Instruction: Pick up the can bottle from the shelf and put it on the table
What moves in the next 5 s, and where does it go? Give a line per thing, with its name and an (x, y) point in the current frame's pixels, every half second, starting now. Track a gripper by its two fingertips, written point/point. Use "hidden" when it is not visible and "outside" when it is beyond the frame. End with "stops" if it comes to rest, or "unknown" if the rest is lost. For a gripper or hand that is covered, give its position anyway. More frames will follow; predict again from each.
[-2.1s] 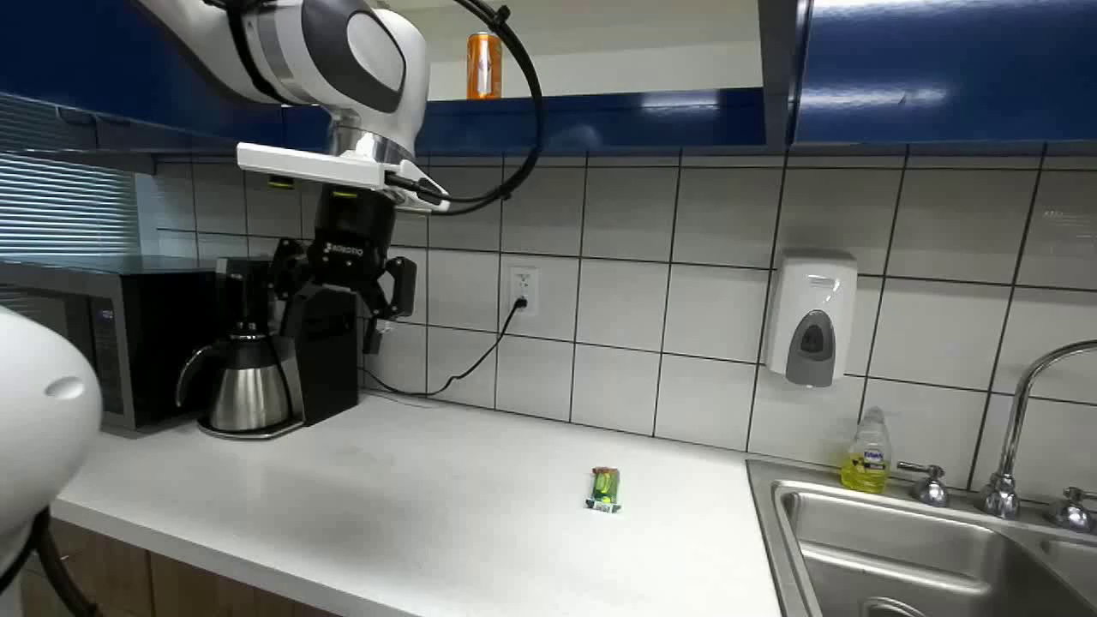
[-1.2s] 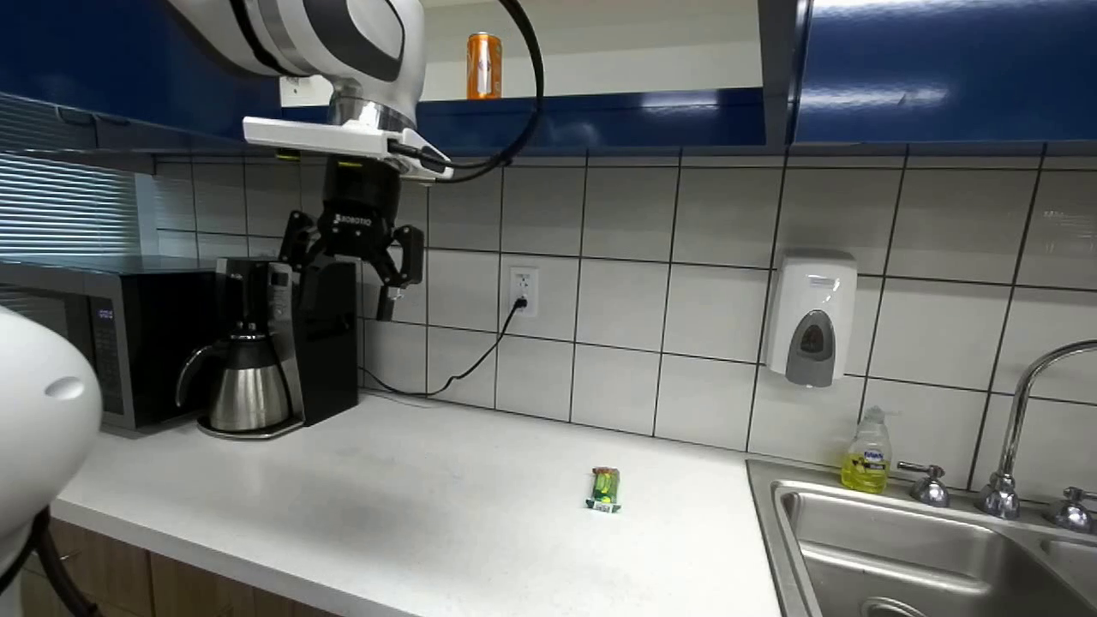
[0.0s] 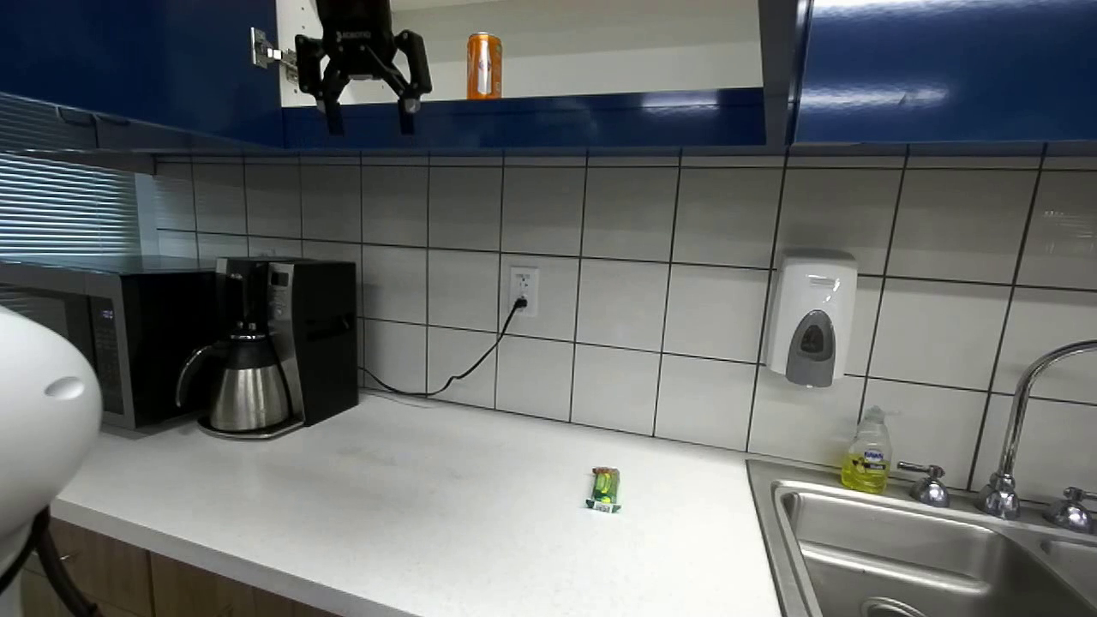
gripper: (409, 135)/(342, 136) (418, 91)/(354, 94) (434, 76)/(375, 79) (452, 67)/(397, 72) (468, 67)/(418, 72) (484, 63)/(436, 70) (491, 67)/(445, 74) (496, 69)/(452, 77) (502, 71)/(459, 78) (504, 71)/(461, 78) (499, 77)/(471, 82)

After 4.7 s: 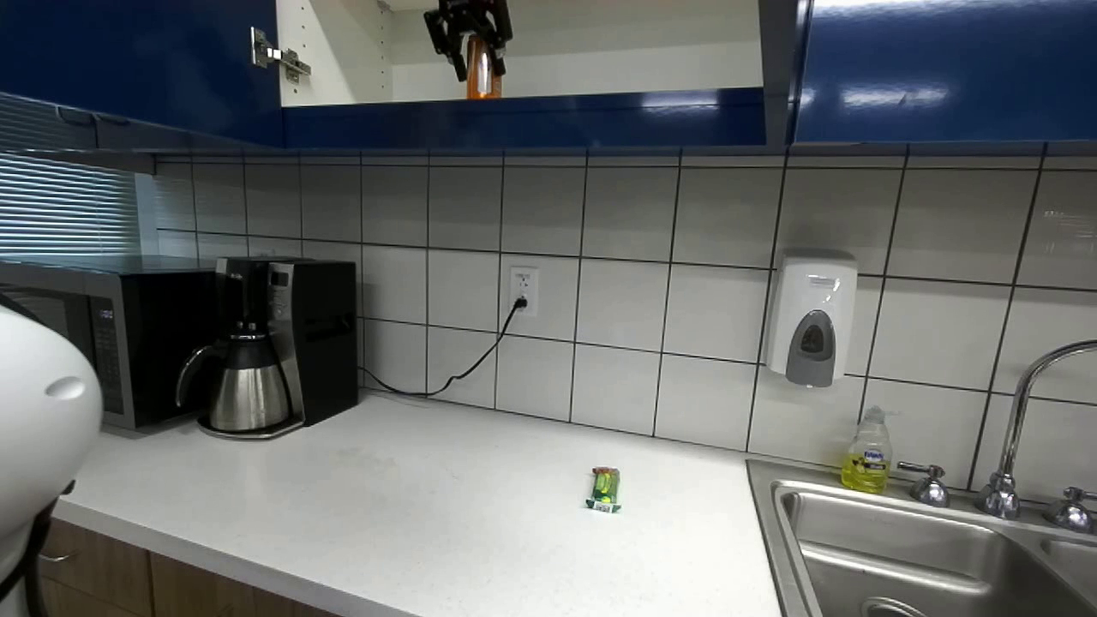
orange soda can: (483, 67) (480, 67) (470, 65) (449, 39) (430, 55) (412, 74) (394, 93) (381, 151) (395, 236) (411, 323) (429, 403)
gripper: (502, 74)/(466, 80) (498, 77)/(471, 82) (487, 75)/(459, 80) (466, 43)/(437, 48) (454, 25)/(423, 32) (439, 59)/(405, 65) (417, 97)/(381, 102) (405, 159)/(369, 161) (418, 245)/(383, 243) (432, 328)/(399, 325) (454, 415)/(421, 410)

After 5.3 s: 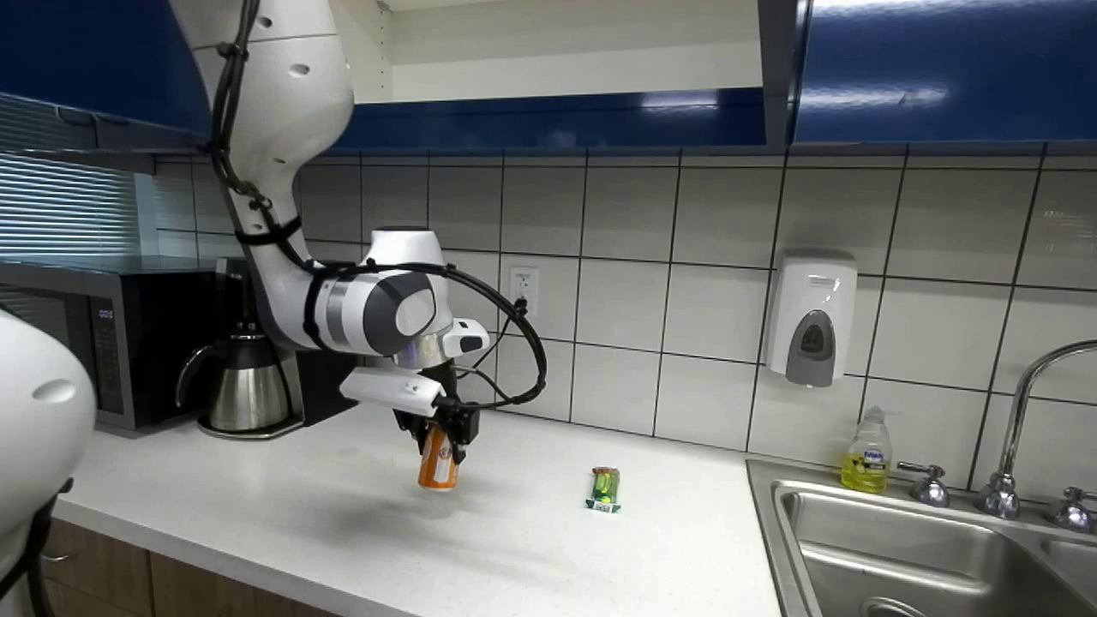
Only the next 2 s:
orange soda can: (441, 456) (447, 480) (452, 478) (459, 476) (470, 476)
gripper: (459, 458)/(427, 452) (463, 481)/(432, 475) (469, 475)/(438, 470) (488, 482)/(441, 473) (502, 465)/(452, 457)

